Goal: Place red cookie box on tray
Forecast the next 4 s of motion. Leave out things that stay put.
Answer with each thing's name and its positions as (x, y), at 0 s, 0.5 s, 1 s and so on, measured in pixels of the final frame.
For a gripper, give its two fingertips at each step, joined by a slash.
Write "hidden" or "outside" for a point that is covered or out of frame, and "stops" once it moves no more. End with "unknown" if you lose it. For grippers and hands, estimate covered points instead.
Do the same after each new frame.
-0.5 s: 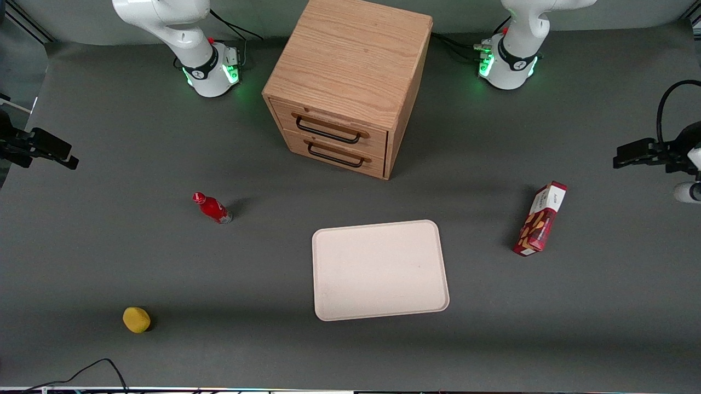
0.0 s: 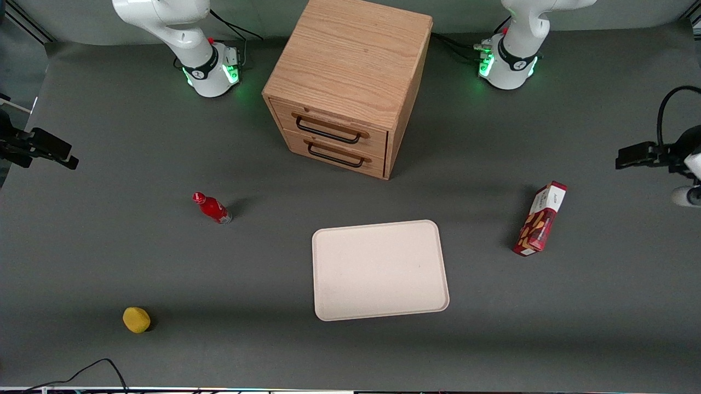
red cookie box: (540, 219) (541, 220) (542, 220) (545, 221) (577, 214) (505, 223) (447, 261) (436, 263) (436, 263)
gripper: (617, 166)/(666, 169) (567, 211)/(603, 223) (533, 214)/(557, 224) (543, 219)/(548, 221) (575, 215)/(581, 216) (507, 214)/(514, 213) (443, 261)/(448, 260) (430, 265)/(456, 261) (498, 235)/(537, 231)

